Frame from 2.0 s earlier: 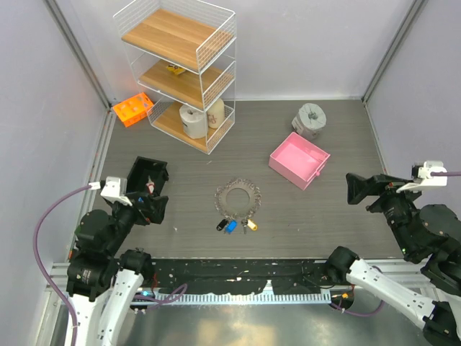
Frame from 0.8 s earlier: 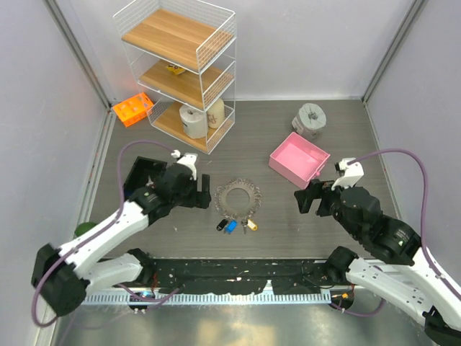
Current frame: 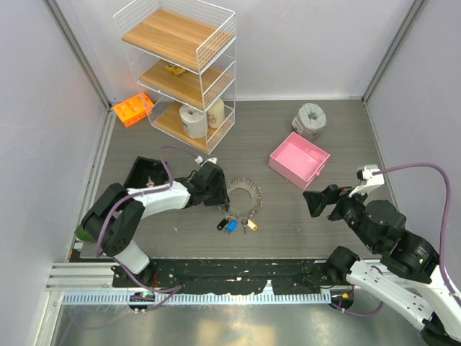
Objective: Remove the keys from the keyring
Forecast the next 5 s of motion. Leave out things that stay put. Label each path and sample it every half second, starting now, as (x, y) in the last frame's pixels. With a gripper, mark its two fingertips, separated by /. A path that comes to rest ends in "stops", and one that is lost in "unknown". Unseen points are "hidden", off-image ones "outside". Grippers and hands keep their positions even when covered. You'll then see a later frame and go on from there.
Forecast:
large metal keyring with keys: (241, 200) (245, 196) (242, 194) (238, 192) (235, 192) (233, 184) (243, 149) (240, 133) (240, 133) (238, 134) (243, 133)
robot's left gripper: (220, 201)/(228, 200) (226, 194)/(226, 194) (233, 185)/(233, 185) (232, 187)/(233, 188) (233, 186)/(233, 186) (226, 176)/(234, 180) (213, 188)/(224, 197) (223, 184)/(231, 200) (236, 176)/(245, 190) (241, 163)/(248, 171) (242, 165)/(243, 166)
robot's right gripper: (305, 192)/(329, 189) (290, 201)/(314, 195) (252, 211)/(268, 200) (236, 208)/(248, 195) (233, 206)/(238, 199) (242, 196)/(243, 195) (251, 166)/(253, 165) (247, 153)/(249, 152) (247, 154)/(248, 153) (245, 156)/(247, 154) (249, 154)/(251, 152)

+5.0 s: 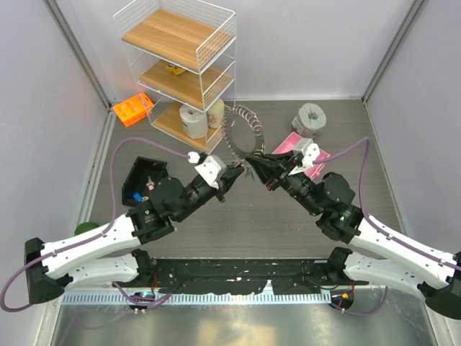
large metal keyring with keys: (243, 133) (234, 181) (233, 232) (245, 201) (236, 212) (227, 224) (235, 220) (234, 224) (223, 233) (219, 239) (225, 240)
robot's left gripper: (241, 166)/(242, 166) (233, 198)/(234, 198) (235, 202)/(235, 203) (238, 199)/(238, 199) (237, 200)/(237, 201) (231, 203)/(231, 204) (230, 209)/(230, 210) (229, 215)/(229, 216) (228, 221)/(228, 221) stops
robot's right gripper: (250, 154)/(251, 153) (240, 178)/(241, 177) (253, 193)/(267, 189) (266, 191)/(277, 177) (248, 200)/(252, 188) (244, 204)/(247, 191) (239, 213)/(239, 204) (236, 213)/(236, 206) (231, 221)/(230, 213) (225, 227)/(223, 215) (237, 227)/(235, 207)

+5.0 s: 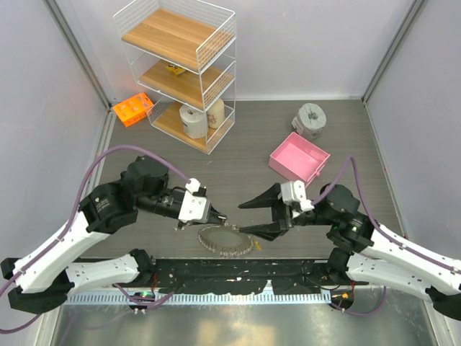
large metal keyring with keys: (225, 240) (218, 238) (223, 240) (222, 247) (216, 248) (213, 250) (216, 243) (223, 246) (215, 246) (218, 251) (215, 253)
robot's left gripper: (225, 221)/(225, 222) (219, 229)/(219, 230) (215, 227)/(215, 228) (213, 230)/(213, 231) (214, 232)/(213, 232) stops
robot's right gripper: (239, 228)/(238, 206) (237, 232)/(236, 212) (232, 238)/(229, 218) (228, 234)/(225, 214) (223, 240)/(216, 216) (220, 242)/(211, 214) (229, 245)/(221, 222) (227, 244)/(219, 221) (221, 240)/(216, 231) (226, 244)/(221, 234) (226, 245)/(221, 235)

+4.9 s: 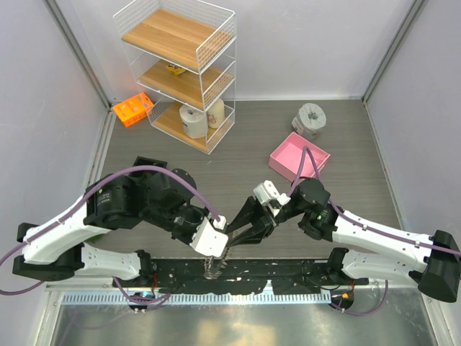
large metal keyring with keys: (217, 253) (209, 249) (215, 245) (216, 246) (215, 251) (218, 251) (217, 251) (217, 248) (219, 233) (221, 227) (223, 220)
robot's left gripper: (214, 235)/(214, 236) (214, 234)/(214, 235) (212, 235)/(212, 236) (213, 238)/(212, 239) (213, 238)/(213, 239) (215, 239)/(215, 239) (216, 241)/(215, 242) (216, 237)/(215, 237) (216, 218)/(216, 219) (219, 209)/(219, 210) (225, 211)/(225, 212)
robot's right gripper: (226, 244)/(221, 234) (223, 252)/(218, 243) (229, 245)/(225, 234) (225, 240)/(216, 216) (223, 245)/(212, 224) (220, 251)/(208, 233) (217, 248)/(211, 240) (216, 243)/(212, 235) (223, 221)/(223, 221) (224, 218)/(224, 214) (231, 232)/(232, 217)

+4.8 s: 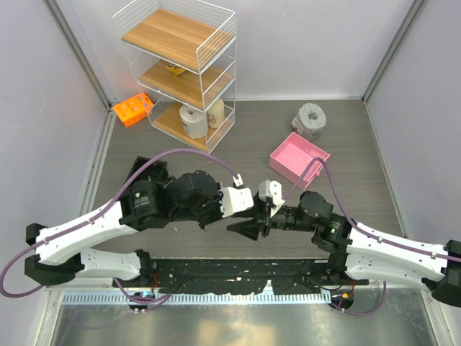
large metal keyring with keys: (225, 218) (220, 224) (218, 236) (222, 245) (224, 242) (223, 241) (224, 248) (223, 247) (217, 242) (215, 237) (218, 238)
robot's left gripper: (225, 210)/(226, 210) (226, 212)/(226, 213) (224, 221)/(224, 222) (223, 230)/(223, 231) (219, 227)/(219, 228) (219, 228)/(219, 229) (219, 229)/(219, 230) (218, 230)/(218, 231) (217, 230)/(217, 231) (214, 225)/(214, 226) (213, 224)/(213, 225)
robot's right gripper: (227, 227)/(228, 215) (240, 235)/(240, 216) (243, 209)/(246, 198) (228, 215)/(229, 206) (226, 233)/(224, 223) (221, 234)/(219, 225) (220, 236)/(217, 225) (219, 236)/(216, 227) (216, 236)/(214, 230) (218, 233)/(217, 231) (219, 229)/(219, 228)

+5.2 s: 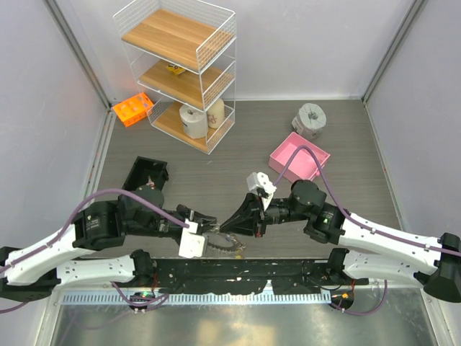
large metal keyring with keys: (220, 240) (220, 237) (220, 234) (210, 240) (208, 244) (217, 247) (221, 246) (224, 244) (227, 243) (229, 240) (198, 236)
robot's right gripper: (220, 228)/(220, 228) (223, 221)/(223, 221) (228, 216)/(229, 209) (223, 226)/(222, 215) (216, 239)/(213, 227) (215, 242)/(213, 232) (214, 237)/(214, 236) (220, 227)/(220, 227) (220, 222)/(220, 222) (222, 215)/(222, 215) (221, 222)/(221, 213)

